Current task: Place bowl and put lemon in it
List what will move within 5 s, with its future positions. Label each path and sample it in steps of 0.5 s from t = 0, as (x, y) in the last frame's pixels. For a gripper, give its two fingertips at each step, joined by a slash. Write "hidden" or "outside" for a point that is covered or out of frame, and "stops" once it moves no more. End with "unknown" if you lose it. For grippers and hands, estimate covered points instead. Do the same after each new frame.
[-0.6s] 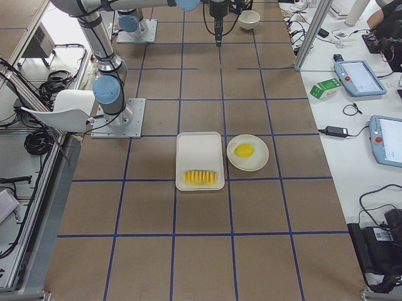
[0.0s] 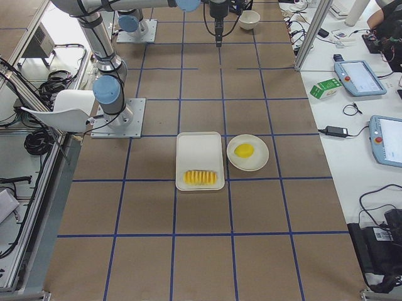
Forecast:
white bowl: (249, 20) (249, 20) (249, 20) (249, 20) (249, 21) (249, 21) (249, 21) (249, 20) (249, 19) (247, 32) (241, 46)
yellow lemon: (244, 150) (244, 150) (244, 150) (244, 150) (244, 150) (244, 150) (240, 139) (232, 115) (224, 90) (223, 64) (224, 49)
left gripper: (219, 47)/(219, 45) (227, 79)/(227, 75) (236, 111)/(235, 106) (245, 144)/(244, 137) (246, 149)/(245, 142) (247, 153)/(246, 145) (244, 145)/(243, 136) (234, 120)/(234, 112) (225, 95)/(225, 87) (223, 70)/(223, 62) (224, 54)/(224, 46)
right gripper: outside outside outside outside outside outside (247, 19)/(247, 15) (247, 17)/(247, 14) (246, 16)/(247, 12) (245, 29)/(245, 25) outside

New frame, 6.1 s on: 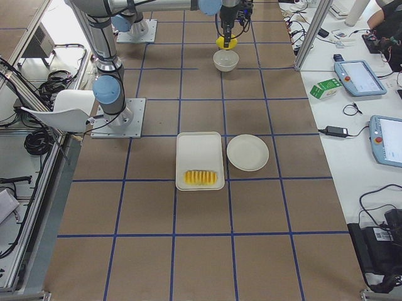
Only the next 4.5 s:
yellow lemon: (227, 43) (233, 47) (231, 52) (229, 57) (227, 60) stops
left gripper: (226, 47)/(226, 40) (232, 51)/(232, 44) (231, 56)/(231, 50) (229, 61)/(229, 54) (228, 61)/(228, 54) (228, 56)/(228, 50) (226, 51)/(226, 45) (224, 46)/(224, 41) (223, 47)/(223, 42) (224, 51)/(224, 46)

